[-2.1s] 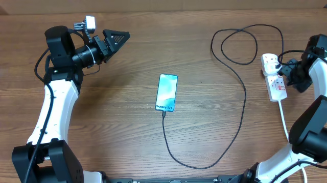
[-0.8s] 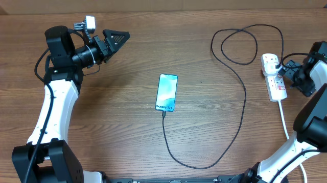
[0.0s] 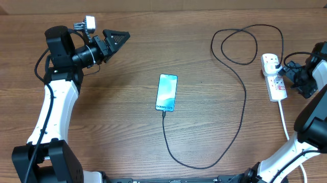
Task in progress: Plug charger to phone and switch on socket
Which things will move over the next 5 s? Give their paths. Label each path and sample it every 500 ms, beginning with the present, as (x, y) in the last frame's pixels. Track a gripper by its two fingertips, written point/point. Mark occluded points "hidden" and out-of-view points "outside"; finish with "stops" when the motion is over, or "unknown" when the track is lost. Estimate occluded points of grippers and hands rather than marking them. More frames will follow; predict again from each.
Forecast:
robot's left gripper: (120, 45)/(128, 35) (120, 45)/(128, 35) (120, 45)/(128, 35) (120, 45)/(128, 35) (119, 45)/(128, 35) (92, 43)/(120, 46) (96, 92)/(121, 95) (90, 105)/(116, 106) (81, 109)/(107, 106) stops
robot's right gripper: (281, 76)/(299, 92) (279, 77)/(296, 93) (284, 77)/(302, 94) (262, 70)/(284, 84) (262, 70)/(284, 84) (262, 70)/(284, 84) (262, 70)/(284, 84) (262, 70)/(284, 84) (262, 70)/(284, 84) (262, 70)/(284, 84) (261, 62)/(285, 76)

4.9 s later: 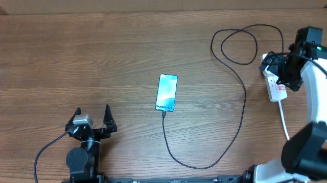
robot's right gripper: (261, 68)/(284, 82) (243, 58)/(272, 67) (232, 72)/(258, 79) (223, 101)/(246, 106) (224, 107)/(245, 111) (226, 107)/(248, 109) (233, 102)/(256, 102) stops

